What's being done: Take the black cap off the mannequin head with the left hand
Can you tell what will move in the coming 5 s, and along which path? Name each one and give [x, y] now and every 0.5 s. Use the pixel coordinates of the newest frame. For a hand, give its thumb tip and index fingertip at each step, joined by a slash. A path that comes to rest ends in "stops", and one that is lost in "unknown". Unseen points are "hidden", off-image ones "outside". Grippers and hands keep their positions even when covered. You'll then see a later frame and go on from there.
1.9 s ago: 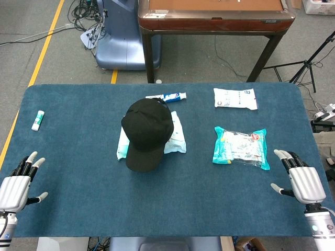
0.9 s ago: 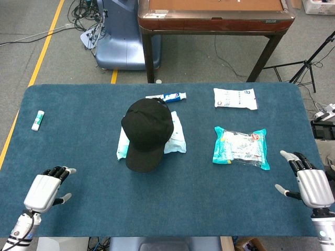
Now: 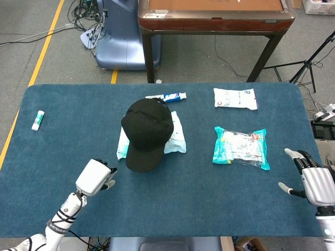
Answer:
left robot hand: [115, 182]/[115, 173] [126, 175]/[125, 166] [132, 173]/[131, 165] [137, 172]/[136, 163] [137, 171]/[136, 161] [135, 169]/[133, 158] [128, 165]/[127, 154] [126, 164]/[130, 143] [131, 166]/[135, 143] [134, 167]/[137, 149] [135, 166]/[139, 151]

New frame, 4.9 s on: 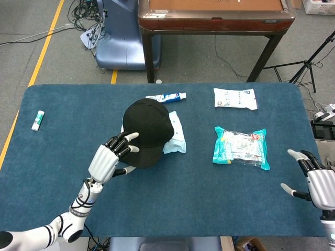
black baseball cap: [147, 132] [146, 131] [145, 131] [145, 131] [146, 131] [147, 129] [149, 126] [149, 121] [146, 115] [142, 107] [131, 97]
left robot hand: [135, 167]/[139, 151] [135, 165]/[139, 151] [134, 163]/[138, 152] [134, 163]/[134, 156] [134, 162]/[134, 156] [135, 159]/[134, 152] [139, 155]/[138, 149] [141, 149]/[139, 143] [140, 139]/[138, 134] [137, 127]/[137, 121] [129, 113]/[127, 107]

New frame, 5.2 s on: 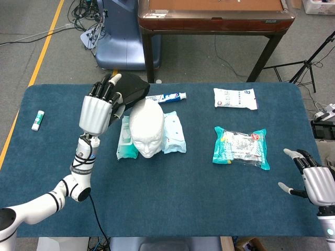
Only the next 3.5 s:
black baseball cap: [125, 93] [92, 94] [75, 108] [73, 127] [74, 145] [75, 161] stops
left robot hand: [125, 107]/[120, 102] [94, 111]/[90, 107] [76, 128]/[74, 122] [70, 150]/[70, 144] [75, 166]/[77, 162] [72, 185]/[77, 170] [61, 200]/[66, 177] [58, 196]/[56, 181]

